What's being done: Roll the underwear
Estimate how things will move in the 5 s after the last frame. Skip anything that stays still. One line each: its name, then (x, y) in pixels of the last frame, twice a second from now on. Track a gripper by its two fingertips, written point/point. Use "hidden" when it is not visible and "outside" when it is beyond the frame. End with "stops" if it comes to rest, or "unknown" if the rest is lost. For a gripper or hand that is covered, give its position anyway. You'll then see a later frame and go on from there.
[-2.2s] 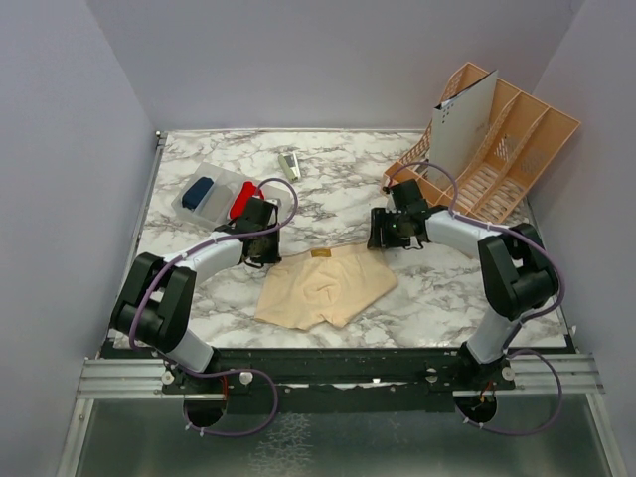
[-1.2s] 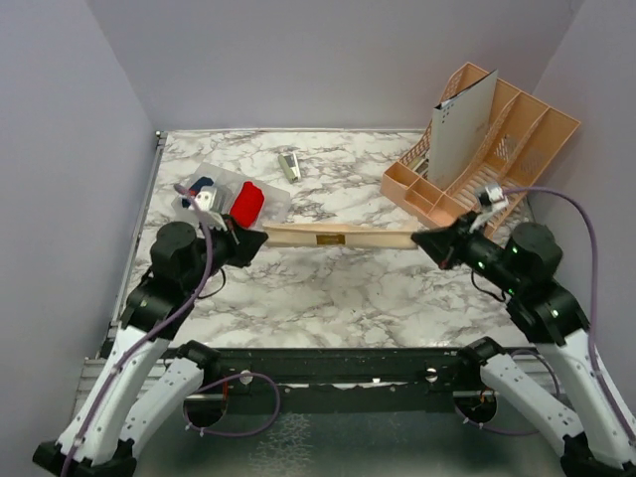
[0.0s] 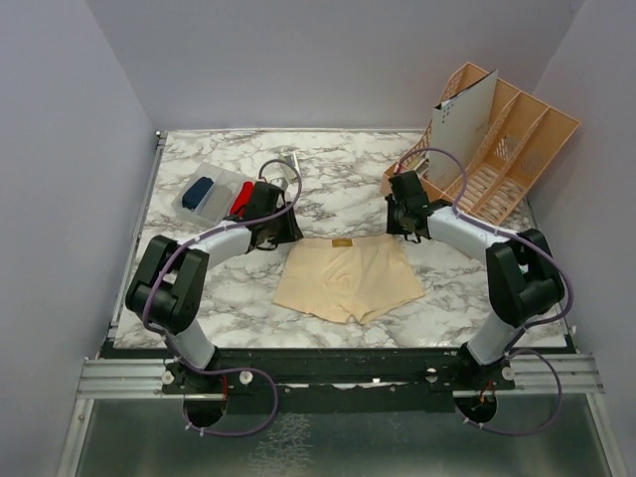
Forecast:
robot's left gripper: (294, 236)/(301, 235) (287, 231)/(310, 230) (291, 236)/(316, 232) (295, 223)/(317, 218) (339, 219)/(363, 222) (381, 224)/(403, 225) (391, 232)/(409, 231) (375, 225)/(401, 226) (274, 249)/(299, 241) (262, 297)/(278, 288) (275, 299)/(282, 296)
robot's right gripper: (389, 228)/(394, 228) (395, 236)/(418, 240) (414, 280)/(431, 287) (414, 286)/(429, 292) (419, 289)/(423, 291) (420, 290)/(420, 290) (419, 290)/(419, 290) (407, 273)/(426, 280) (364, 244)/(380, 247) (314, 233)/(329, 232) (297, 237)/(312, 234)

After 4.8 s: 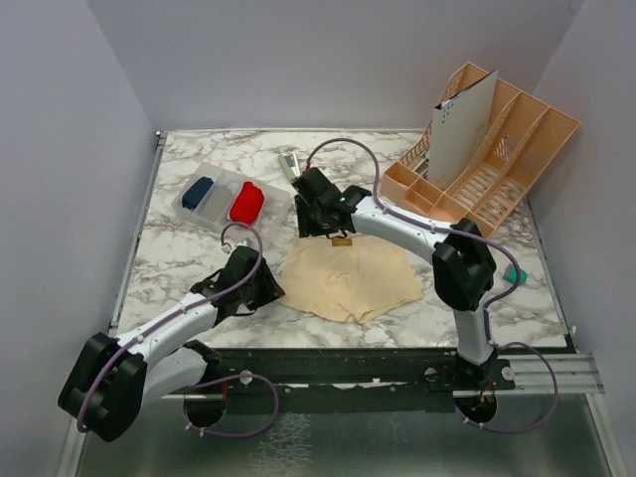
beige underwear: (348, 277) (348, 277) (348, 277) (347, 277) (338, 273) (339, 266) (350, 265) stops
robot's left gripper: (272, 298)/(283, 293) (275, 303)/(277, 302) (276, 303)/(276, 303) (278, 304)/(278, 304) (277, 279)/(277, 279) (294, 272)/(294, 272) (350, 277)/(350, 277) (315, 271)/(336, 272) (328, 267)/(343, 270) (324, 273)/(334, 277) (325, 275)/(325, 275)
robot's right gripper: (302, 234)/(317, 231) (291, 240)/(306, 237) (288, 245)/(300, 242) (294, 241)/(295, 241) (280, 232)/(280, 232) (298, 214)/(298, 214) (333, 209)/(333, 209) (337, 215)/(337, 215) stops

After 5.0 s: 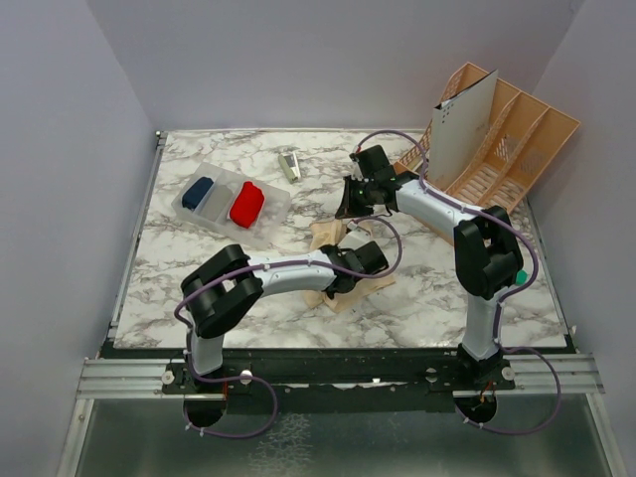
beige underwear: (350, 265) (350, 265) (356, 266) (363, 266) (363, 266) (363, 266) (363, 265) (363, 264) (356, 262) (323, 268) (326, 270)
robot's left gripper: (325, 275)/(325, 275) (350, 264)/(350, 264) (381, 274)/(381, 274) (396, 271)/(396, 271) (393, 270)/(393, 270) (386, 259)/(386, 259) (389, 263)/(389, 263) (370, 260)/(370, 260) (322, 264)/(322, 264) (269, 261)/(269, 261) (306, 269)/(306, 269)
robot's right gripper: (338, 217)/(338, 217) (343, 219)/(343, 219) (351, 216)/(351, 216) (360, 221)/(360, 221) (350, 218)/(351, 218) (333, 198)/(334, 198) (349, 214)/(349, 214) (341, 205)/(341, 205) (305, 210)/(305, 210) (284, 211)/(284, 211) (306, 218)/(306, 218)

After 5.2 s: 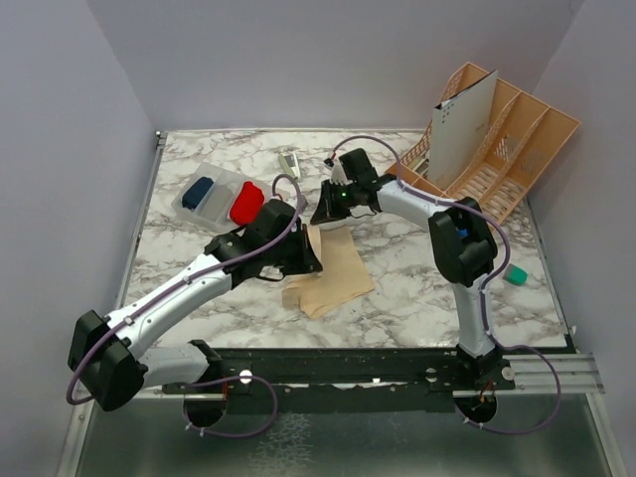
beige underwear: (328, 271) (333, 272) (336, 269) (338, 264) (339, 262) (339, 261) (339, 261) (337, 263) (335, 267) (332, 276) (328, 285)
robot's left gripper: (321, 269)/(321, 269) (353, 287)/(353, 287) (365, 286)/(366, 286) (349, 278)/(374, 278) (295, 263)/(323, 258) (295, 292)/(320, 288) (305, 294)/(318, 292) (311, 298)/(311, 298) (307, 301)/(308, 301) (303, 306)/(303, 306) (285, 322)/(308, 315)
robot's right gripper: (314, 222)/(314, 222) (333, 227)/(333, 227) (338, 225)/(339, 225) (338, 216)/(350, 215) (359, 237)/(375, 235) (367, 257)/(378, 256) (370, 259)/(375, 259) (372, 257)/(372, 257) (374, 282)/(374, 282) (371, 272)/(379, 273) (355, 259)/(357, 259)

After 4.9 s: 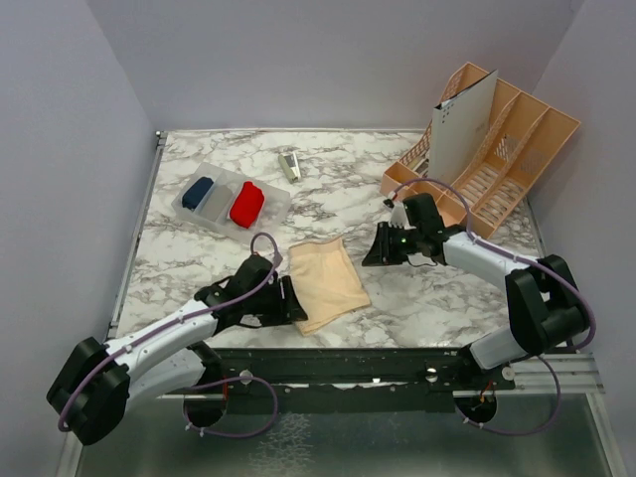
beige underwear: (328, 285) (328, 285) (327, 284) (324, 278) (324, 278) (323, 276) (319, 269) (320, 269) (323, 267) (322, 268) (321, 275)
robot's left gripper: (291, 320)/(307, 316) (295, 263)/(320, 257) (286, 263)/(310, 259) (279, 253)/(295, 251) (277, 253)/(299, 251) (261, 252)/(281, 248) (275, 247)/(295, 244) (305, 250)/(319, 248) (303, 255)/(316, 255) (303, 248)/(321, 246) (280, 248)/(305, 244)
robot's right gripper: (363, 263)/(366, 264) (330, 241)/(330, 241) (329, 243)/(329, 243) (334, 238)/(334, 238) (326, 233)/(327, 233) (305, 241)/(305, 241) (306, 225)/(307, 225) (335, 229)/(335, 229) (339, 222)/(340, 222) (335, 227)/(338, 226) (340, 282)/(342, 282)

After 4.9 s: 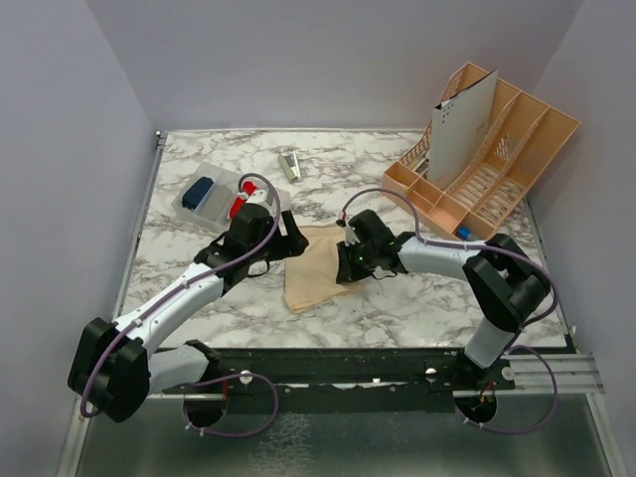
beige underwear: (320, 268) (325, 301) (333, 306) stops
robot's left gripper: (282, 245)/(307, 241) (285, 273)/(309, 270) (309, 302)/(328, 303) (302, 329)/(318, 330) (302, 329)/(313, 327) (312, 295)/(335, 294) (329, 260)/(348, 259) (332, 257)/(349, 258) (333, 252)/(355, 254) (326, 268)/(348, 272) (341, 304)/(361, 315)
robot's right gripper: (339, 280)/(341, 279) (343, 325)/(345, 324) (348, 286)/(349, 286) (365, 282)/(366, 282) (371, 279)/(372, 279) (365, 270)/(367, 270) (356, 299)/(357, 299) (357, 306)/(359, 306) (357, 291)/(365, 290) (377, 268)/(388, 271) (372, 267)/(380, 269)

